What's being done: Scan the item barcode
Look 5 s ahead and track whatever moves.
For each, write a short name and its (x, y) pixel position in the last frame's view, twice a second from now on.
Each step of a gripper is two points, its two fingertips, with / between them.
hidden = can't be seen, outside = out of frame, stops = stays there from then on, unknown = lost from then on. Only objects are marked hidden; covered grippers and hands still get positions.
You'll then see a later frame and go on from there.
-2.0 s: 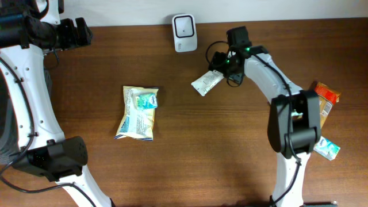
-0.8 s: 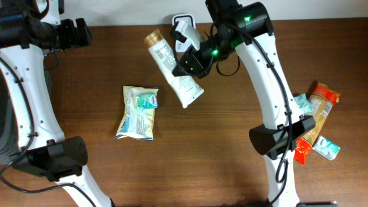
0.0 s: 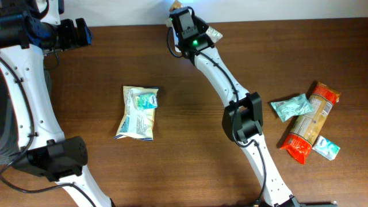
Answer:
white tube with gold cap: (195, 23) (198, 24) (217, 45) (245, 80) (268, 108) stops
small teal tissue pack: (146, 101) (146, 101) (146, 101) (146, 101) (146, 101) (146, 101) (146, 101) (147, 102) (149, 102) (168, 93) (170, 97)
robot's right gripper: (196, 24)/(196, 24) (200, 24)/(201, 24) (181, 46)/(181, 45) (260, 87)/(260, 87) (262, 95)/(283, 100) (136, 86)/(152, 77) (148, 112)/(158, 107) (144, 98)/(151, 82) (152, 106)/(153, 105) (164, 98)/(175, 97) (176, 97)/(185, 93)

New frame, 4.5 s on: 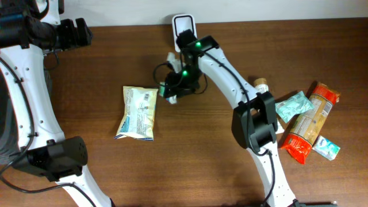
small teal tissue pack: (168, 93) (170, 97) (173, 102) (169, 88) (182, 86) (185, 80) (183, 75) (181, 70) (259, 77) (279, 90) (279, 90)
robot's right gripper: (164, 98)/(175, 97) (176, 97)/(185, 93) (179, 101)/(179, 101) (172, 87)/(172, 87) (183, 88)/(183, 88) (202, 9)/(202, 9) (198, 18)/(198, 18) (186, 71)/(187, 71) (263, 76)/(263, 76) (243, 79)/(256, 80) (145, 97)/(161, 90)

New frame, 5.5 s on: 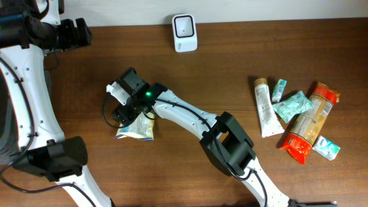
pale yellow snack bag: (138, 113) (142, 115) (164, 110) (165, 108) (167, 104) (162, 106) (153, 109) (154, 109) (146, 112) (170, 75) (181, 79)
robot's right gripper: (114, 119)/(125, 105) (135, 124)/(141, 109) (151, 113)/(158, 104) (171, 121)/(178, 117) (185, 90)/(201, 88) (168, 98)/(186, 99) (175, 105)/(175, 105) (169, 95)/(184, 95) (163, 106)/(163, 106) (179, 69)/(179, 69) (185, 68)/(185, 68)

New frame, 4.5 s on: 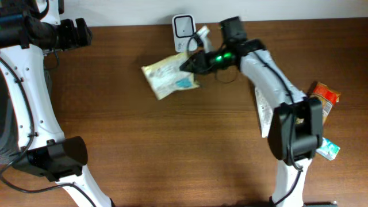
pale yellow snack bag: (170, 75) (181, 79) (192, 83) (202, 87) (202, 112) (200, 114) (193, 120) (196, 113) (200, 113) (201, 118) (194, 120)
robot's right gripper: (179, 69)/(179, 69) (185, 68)/(185, 68) (205, 54)/(205, 54) (203, 76)/(203, 76) (208, 96)/(227, 90) (204, 111)/(216, 95) (202, 105)/(202, 105) (191, 103)/(191, 103) (200, 94)/(200, 94) (209, 110)/(230, 105) (216, 115)/(216, 115)

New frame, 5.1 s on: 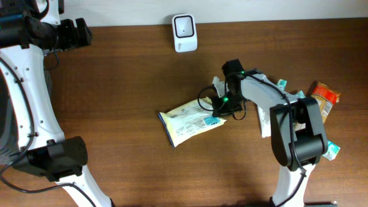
pale yellow snack bag: (192, 120) (192, 119) (193, 118) (192, 112) (186, 90) (180, 51) (198, 19) (199, 27) (177, 26) (177, 32) (185, 57)
robot's right gripper: (213, 115)/(213, 115) (208, 105)/(227, 93) (199, 115)/(203, 93) (199, 109)/(199, 109) (194, 69)/(194, 69) (190, 47)/(190, 47) (218, 22)/(218, 22) (196, 43)/(196, 43) (191, 18)/(191, 18) (173, 25)/(173, 25) (213, 54)/(213, 54)

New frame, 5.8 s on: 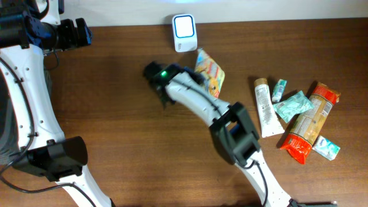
pale yellow snack bag: (208, 74) (205, 74) (202, 82) (193, 88) (193, 45) (193, 46) (199, 41) (201, 54) (202, 63) (206, 63) (209, 63)
robot's right gripper: (197, 87)/(200, 78) (163, 89)/(182, 70) (183, 75)/(202, 77) (190, 82)/(190, 82) (193, 36)/(193, 36) (190, 37)/(190, 37) (187, 22)/(187, 22) (191, 26)/(191, 26) (191, 52)/(212, 52) (203, 63)/(203, 63) (188, 41)/(188, 41)

